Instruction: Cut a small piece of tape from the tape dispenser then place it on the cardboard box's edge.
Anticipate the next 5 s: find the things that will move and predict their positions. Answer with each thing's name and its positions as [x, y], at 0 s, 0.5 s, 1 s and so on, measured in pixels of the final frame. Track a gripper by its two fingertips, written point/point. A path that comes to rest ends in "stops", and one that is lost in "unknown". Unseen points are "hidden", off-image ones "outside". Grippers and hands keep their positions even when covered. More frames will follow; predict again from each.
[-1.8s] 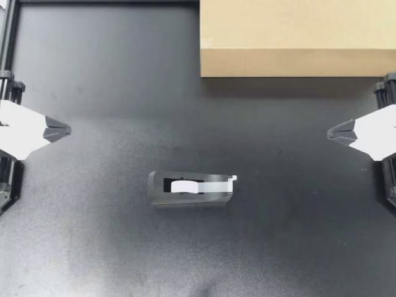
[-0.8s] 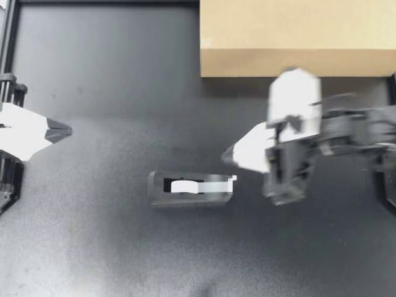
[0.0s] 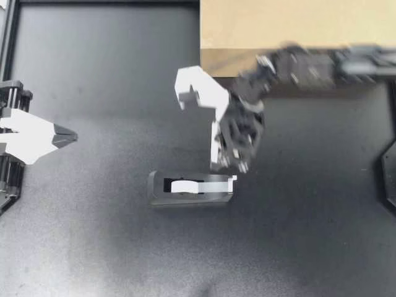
small piece of translucent tape: [218, 187] [218, 187] [218, 187] [219, 186] [220, 186] [232, 185] [245, 185] [248, 185] [244, 177] [228, 160] [212, 142]
robot's left gripper: [70, 135]/[70, 136] [76, 138]/[76, 139] [78, 139]/[78, 140] [78, 139]/[78, 140] [78, 139]/[78, 140] [78, 139]/[78, 140] [78, 139]/[78, 140] [78, 139]/[78, 140] [91, 141]/[91, 143] [124, 130]/[124, 157] [152, 128]/[153, 156]
robot's right gripper: [219, 161]/[219, 161] [217, 166]/[219, 153] [218, 183]/[220, 171] [220, 185]/[221, 178] [217, 179]/[217, 178] [232, 180]/[233, 179] [246, 178]/[247, 177] [248, 178]/[248, 177] [249, 170]/[249, 169] [242, 141]/[242, 140] [215, 136]/[215, 136]

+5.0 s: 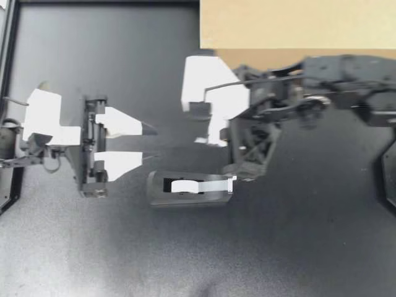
small piece of translucent tape: [212, 142] [202, 144] [194, 145] [194, 147] [194, 147] [198, 125] [202, 85] [203, 48] [204, 43] stops
robot's left gripper: [152, 128]/[153, 156] [167, 130]/[168, 158] [174, 130]/[175, 158] [175, 143]/[175, 144] [175, 143]/[175, 143] [181, 140]/[181, 140] [200, 71]/[200, 71] [195, 50]/[195, 50] [195, 45]/[195, 45] stops
robot's right gripper: [215, 136]/[215, 136] [195, 139]/[195, 138] [193, 139]/[193, 138] [193, 141]/[193, 140] [193, 154]/[195, 130] [209, 139]/[212, 112] [232, 95]/[239, 72] [243, 41]/[243, 40] [228, 41]/[228, 41] [220, 39]/[220, 39] [219, 38]/[219, 38]

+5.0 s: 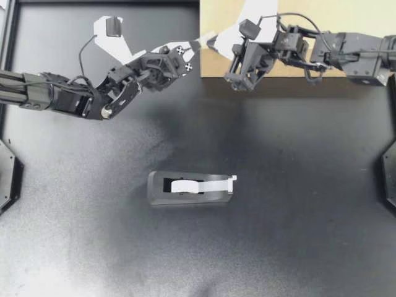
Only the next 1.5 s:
robot's left gripper: [195, 44]/[195, 44] [195, 44]/[195, 44] [194, 44]/[195, 44] [187, 51]/[199, 49]
robot's right gripper: [219, 38]/[219, 38] [211, 31]/[211, 31] [216, 35]/[216, 35] [218, 35]/[218, 35]

